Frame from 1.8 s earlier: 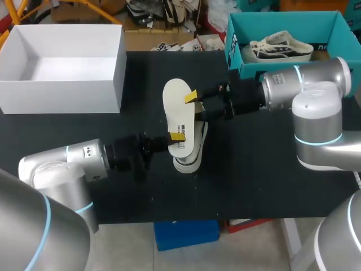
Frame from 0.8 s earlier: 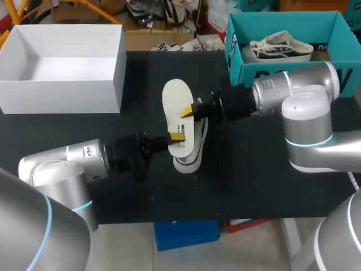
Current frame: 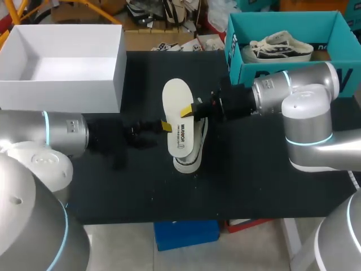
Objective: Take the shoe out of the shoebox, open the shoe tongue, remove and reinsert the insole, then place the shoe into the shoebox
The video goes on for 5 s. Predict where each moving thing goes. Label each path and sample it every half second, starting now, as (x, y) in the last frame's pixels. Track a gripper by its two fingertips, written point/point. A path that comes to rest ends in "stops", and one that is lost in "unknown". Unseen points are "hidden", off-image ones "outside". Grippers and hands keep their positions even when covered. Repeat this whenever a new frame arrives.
robot's left gripper: (171, 130)/(157, 142) (168, 126)/(148, 129) (178, 123)/(154, 130) (184, 119)/(156, 126) (185, 121)/(154, 127) (190, 121)/(158, 127) (194, 122)/(162, 128) (194, 107)/(163, 111) (194, 86)/(164, 91) (192, 71)/(163, 75) (192, 72)/(163, 77)

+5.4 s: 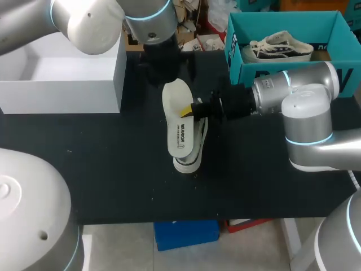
robot's left gripper: (192, 81)/(162, 86) (191, 100)/(160, 105) (190, 121)/(158, 124) (193, 120)/(161, 127) (176, 117)/(150, 128) (162, 117)/(146, 131) (155, 119)/(147, 139) (151, 114)/(150, 134) (163, 113)/(162, 127) (172, 113)/(172, 120) (176, 112)/(176, 117)

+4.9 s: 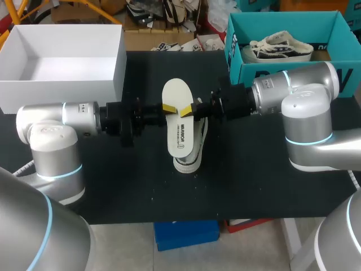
white insole: (179, 117) (179, 117) (171, 131) (164, 145) (157, 159) (159, 160) (166, 162) (175, 158) (180, 151) (184, 145) (186, 142)
robot's left gripper: (175, 111)/(175, 117) (177, 112)/(177, 113) (179, 117)/(179, 118) (167, 134)/(167, 136) (158, 152)/(157, 153) (158, 153)/(157, 154) (170, 156)/(169, 157) (176, 154)/(175, 155) (182, 148)/(181, 149) (186, 141)/(185, 142) (190, 136)/(187, 137)
robot's right gripper: (180, 115)/(180, 116) (180, 115)/(180, 116) (180, 113)/(182, 116) (187, 105)/(199, 121) (205, 115)/(222, 134) (214, 124)/(233, 142) stops

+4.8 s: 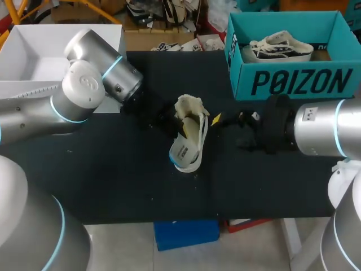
white insole: (186, 142) (185, 144) (185, 145) (186, 144) (187, 140) (188, 136) (188, 134) stops
robot's left gripper: (188, 138)/(187, 139) (193, 134)/(184, 142) (187, 142)/(178, 149) (182, 151)/(177, 154) (183, 146)/(181, 147) (185, 142)/(184, 143) (186, 136)/(185, 137) (192, 135)/(181, 143) (187, 145)/(180, 149) (184, 146)/(183, 147) (186, 142)/(184, 143)

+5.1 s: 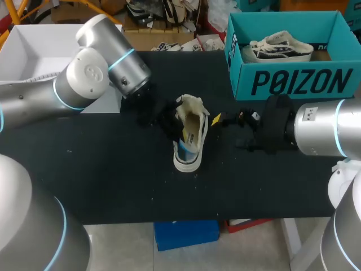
robot's left gripper: (186, 141)/(184, 142) (188, 143)/(186, 144) (191, 141)/(176, 148) (180, 151)/(177, 152) (179, 152)/(179, 152) (181, 160)/(181, 160) (185, 156)/(185, 156) (187, 157)/(187, 157) (185, 130)/(185, 130) (170, 98)/(170, 98) (182, 95)/(182, 95)

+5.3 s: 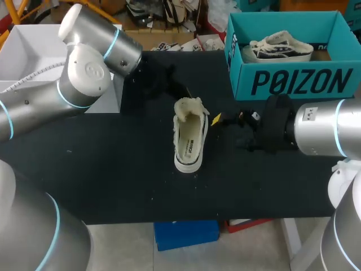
robot's left gripper: (192, 99)/(192, 99) (191, 117)/(191, 117) (187, 128)/(187, 128) (183, 132)/(183, 132) (179, 115)/(179, 115) (166, 112)/(164, 113) (159, 110)/(137, 121) (161, 109)/(134, 122) (171, 106)/(145, 120) (169, 112)/(153, 116) (179, 114)/(162, 116)

